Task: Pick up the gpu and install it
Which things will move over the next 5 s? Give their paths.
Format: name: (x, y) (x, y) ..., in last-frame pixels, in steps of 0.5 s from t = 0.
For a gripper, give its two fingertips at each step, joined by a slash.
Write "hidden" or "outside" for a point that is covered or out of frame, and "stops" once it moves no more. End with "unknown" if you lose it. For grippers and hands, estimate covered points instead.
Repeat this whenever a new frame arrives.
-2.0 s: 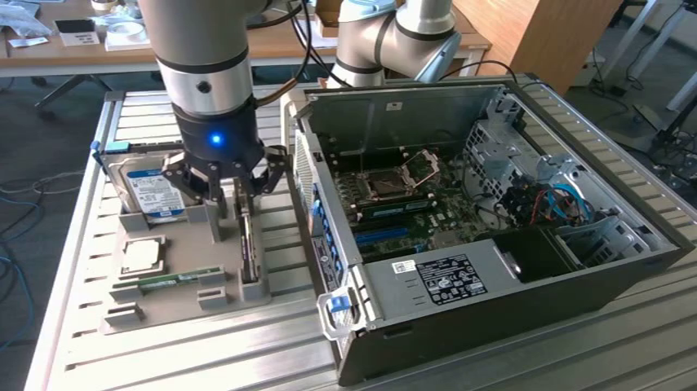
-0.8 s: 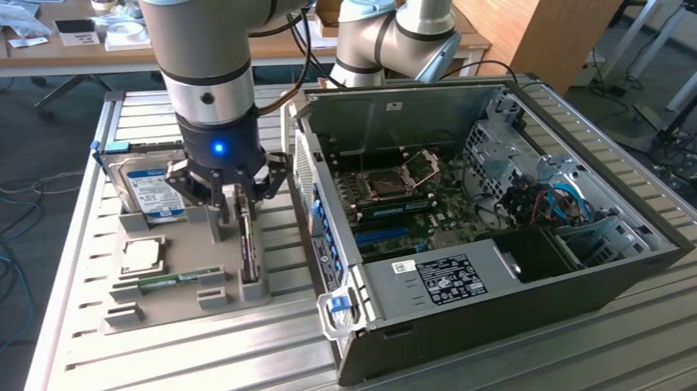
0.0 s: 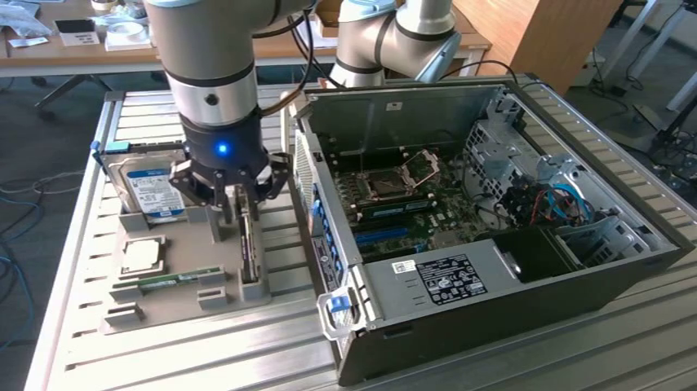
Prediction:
gripper: (257, 218)/(233, 221) (258, 221)/(234, 224) (259, 225)/(235, 228) (260, 229)/(236, 232) (260, 232)/(237, 235) stops

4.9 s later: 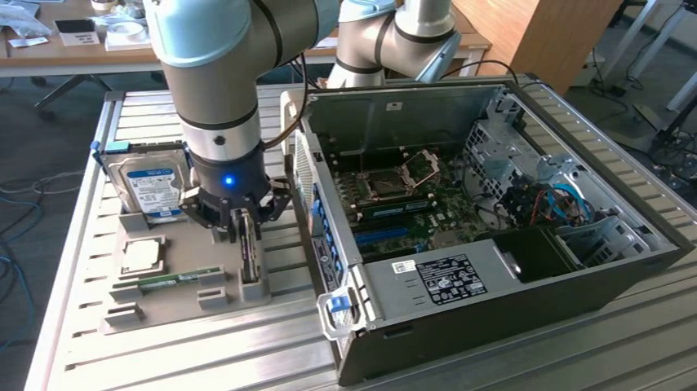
graphics card: (245, 235) (245, 235) (245, 235) (245, 235) (245, 235) (245, 235) (245, 235) (245, 233) (244, 227) (243, 221) (242, 214)
gripper: (260, 237)/(237, 240) (260, 237)/(237, 240) (255, 238)/(242, 240) (255, 238)/(242, 240) (255, 238)/(242, 240) (254, 238)/(242, 240) (254, 238)/(242, 240) (254, 236)/(242, 238) (253, 230)/(240, 231) (252, 222)/(239, 224) (251, 215)/(237, 216)

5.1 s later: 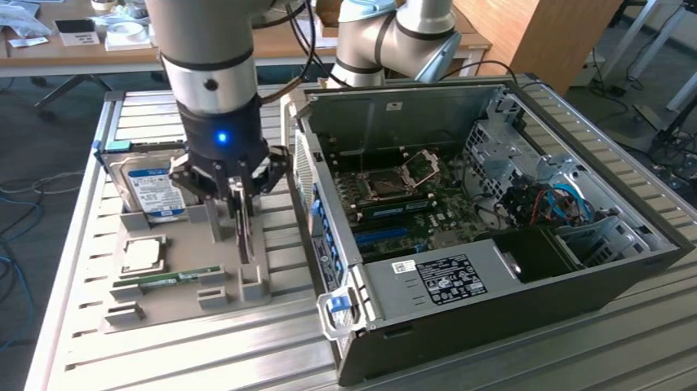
graphics card: (242, 213) (240, 203) (238, 193) (236, 184) (234, 171) (233, 157) (230, 142) (227, 127) (226, 118) (225, 112) (225, 112)
gripper: (250, 213)/(237, 215) (249, 203)/(235, 205) (247, 193)/(233, 195) (246, 183)/(231, 185) (244, 171)/(229, 173) (242, 157)/(226, 159) (240, 143)/(223, 145) (238, 130)/(220, 131) (236, 118)/(218, 120) stops

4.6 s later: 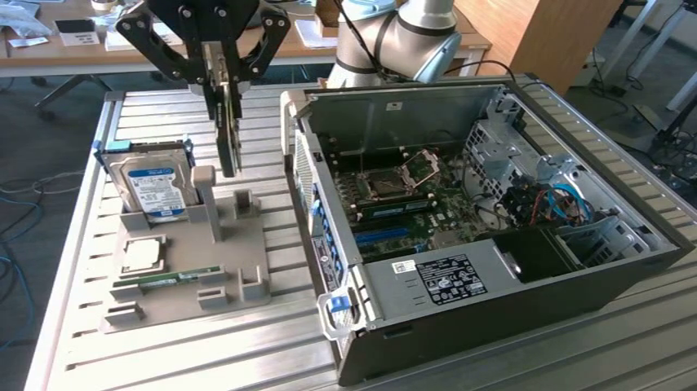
graphics card: (225, 112) (225, 112) (229, 112) (238, 111) (247, 110) (256, 109) (265, 109) (289, 108) (307, 106) (329, 105) (351, 103)
gripper: (236, 117)/(218, 119) (236, 117)/(218, 119) (236, 117)/(218, 119) (238, 117)/(220, 118) (247, 116)/(229, 118) (260, 115)/(242, 116) (274, 113)/(257, 115) (293, 112)/(276, 113) (314, 110)/(298, 111) (335, 108)/(319, 109) (355, 106)/(340, 107)

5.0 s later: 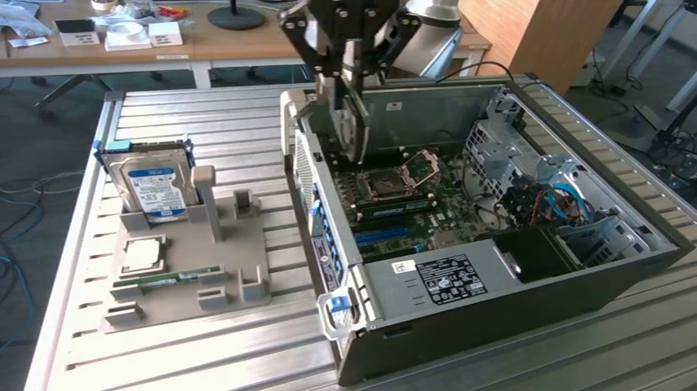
graphics card: (351, 103) (370, 103) (388, 102) (405, 100) (422, 99) (439, 98) (456, 97) (472, 96) (488, 95) (500, 94) (514, 94)
gripper: (355, 106)/(340, 107) (374, 104)/(359, 105) (393, 102)/(379, 104) (411, 101)/(397, 102) (429, 99)/(415, 100) (446, 97)/(433, 99) (462, 96)/(450, 97) (478, 94)/(466, 96) (494, 93)/(482, 94) (509, 92)/(498, 93) (523, 90)/(512, 92)

